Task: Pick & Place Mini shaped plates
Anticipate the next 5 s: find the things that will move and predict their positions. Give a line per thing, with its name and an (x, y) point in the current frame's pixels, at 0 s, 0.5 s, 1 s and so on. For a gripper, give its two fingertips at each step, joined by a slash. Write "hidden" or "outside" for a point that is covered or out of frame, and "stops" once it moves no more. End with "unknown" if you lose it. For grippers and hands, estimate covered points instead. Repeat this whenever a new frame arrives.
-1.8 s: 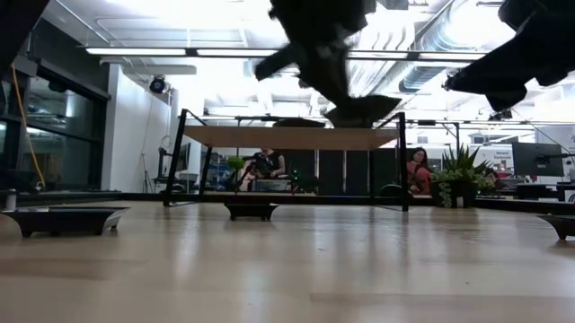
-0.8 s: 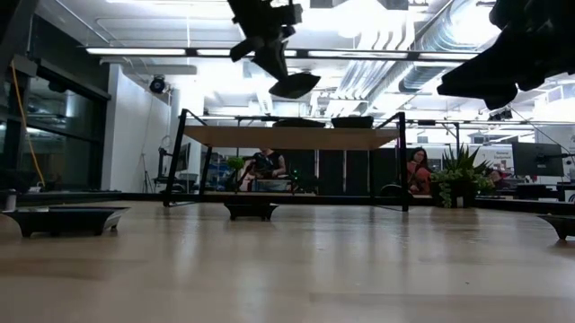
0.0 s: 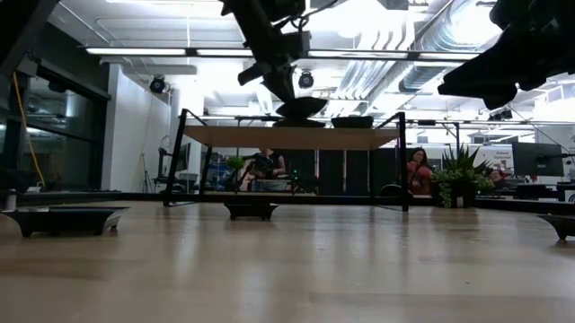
black leaf-shaped plate: (302, 108) (296, 112) (296, 111) (297, 116) (297, 122) stops
robot's left gripper: (290, 107)/(290, 107) (288, 111)/(288, 111) (289, 111)/(289, 111) (291, 110)/(290, 111) (283, 90)/(281, 91) (292, 60)/(289, 60) (274, 53)/(270, 54) (240, 120)/(236, 121) (202, 180)/(195, 183) (219, 179)/(212, 184) (219, 195)/(210, 200)
robot's right gripper: (442, 81)/(438, 90) (443, 81)/(438, 90) (443, 81)/(438, 90) (443, 81)/(438, 90) (443, 80)/(438, 90) (446, 76)/(442, 86) (465, 80)/(460, 91) (460, 78)/(456, 89) (459, 78)/(455, 89) (458, 79)/(454, 89) (458, 92)/(454, 101)

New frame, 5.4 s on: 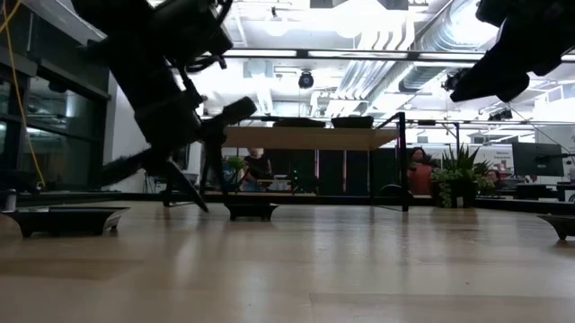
small black footed plate: (251, 211) (251, 211) (250, 211) (249, 205) (250, 166) (250, 118) (247, 118) (244, 117) (244, 120) (242, 123) (240, 126)
robot's left gripper: (226, 200)/(208, 210) (237, 206)/(219, 217) (229, 211)/(224, 214) (229, 210)/(229, 210) (237, 171)/(237, 171) (235, 107)/(235, 107) (244, 88)/(244, 88) (237, 110)/(237, 110) (241, 121)/(241, 121) (239, 122)/(239, 123) (236, 123)/(236, 124)

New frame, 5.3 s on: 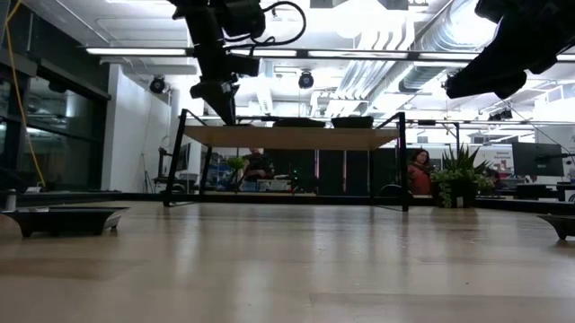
robot's left gripper: (232, 124)/(230, 126) (231, 93)/(227, 98) (167, 73)/(157, 74) (0, 64)/outside outside outside outside outside outside outside outside
robot's right gripper: (451, 86)/(447, 95) (451, 87)/(447, 95) (451, 87)/(447, 95) (451, 87)/(447, 95) (451, 86)/(447, 95) (451, 86)/(447, 95) (451, 85)/(447, 95) (452, 91)/(448, 100) (451, 98)/(446, 106) stops

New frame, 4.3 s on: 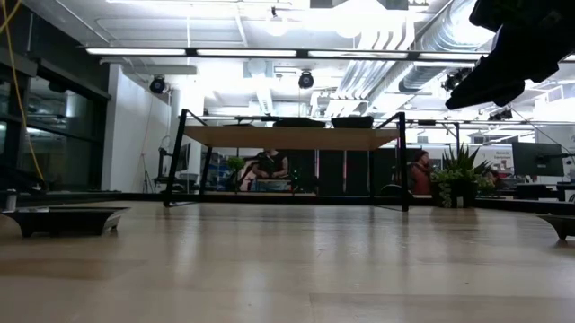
black angular plate: hidden hidden hidden hidden hidden (207, 104) (250, 80) (276, 68) (261, 82) (245, 96) (246, 106)
robot's left gripper: outside outside outside outside outside (146, 111)/(146, 111) (247, 73)/(247, 74) (274, 78)/(274, 78) (254, 99)/(254, 99) (237, 98)/(237, 98) (229, 117)/(229, 117)

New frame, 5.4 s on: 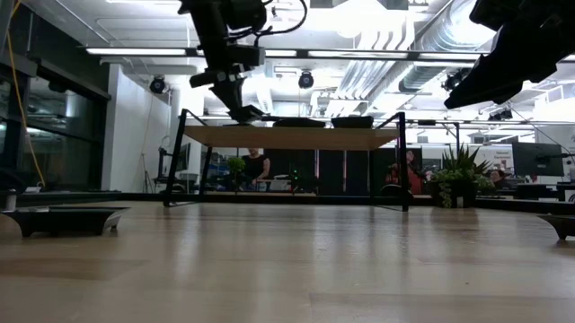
black angular plate: (246, 114) (244, 117) (243, 117) (242, 121) (242, 125) stops
robot's left gripper: (237, 117)/(237, 117) (237, 118)/(237, 118) (235, 119)/(235, 119) (234, 119)/(234, 119) (235, 129)/(232, 131) (238, 119)/(236, 121) (235, 107)/(232, 108) (196, 84)/(181, 80) (126, 8)/outside (58, 69)/(10, 68) (59, 157)/(23, 178)

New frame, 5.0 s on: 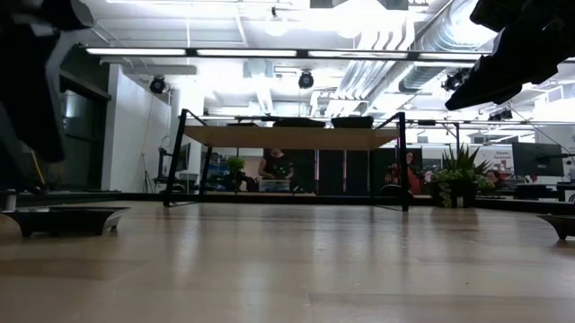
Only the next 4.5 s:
black flared footed plate: (66, 221) (66, 221) (66, 221) (66, 221) (66, 221) (66, 221) (66, 221) (73, 211) (92, 188) (110, 164)
robot's left gripper: (59, 157)/(23, 178) (62, 188)/(33, 214) (60, 208)/(32, 237) (69, 206)/(48, 229) (56, 214)/(39, 231) (48, 218)/(30, 235) (45, 219)/(27, 236) (38, 225)/(30, 232) (45, 225)/(44, 225) (71, 181)/(71, 181)
robot's right gripper: (451, 101)/(446, 107) (451, 101)/(446, 107) (451, 101)/(446, 107) (451, 101)/(446, 107) (457, 119)/(452, 125) (446, 96)/(440, 104) stops

